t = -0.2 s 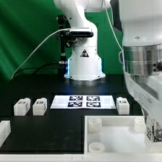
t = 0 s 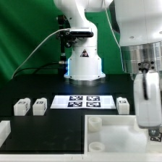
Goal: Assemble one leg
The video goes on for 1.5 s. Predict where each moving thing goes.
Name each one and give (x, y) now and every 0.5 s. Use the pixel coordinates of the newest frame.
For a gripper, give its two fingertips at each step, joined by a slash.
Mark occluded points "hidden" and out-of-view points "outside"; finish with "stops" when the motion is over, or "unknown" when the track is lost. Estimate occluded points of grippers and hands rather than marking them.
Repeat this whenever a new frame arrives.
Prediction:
robot gripper: (154, 136)/(153, 129) (153, 139)/(150, 127) (158, 122)/(155, 112) (159, 120)/(156, 111)

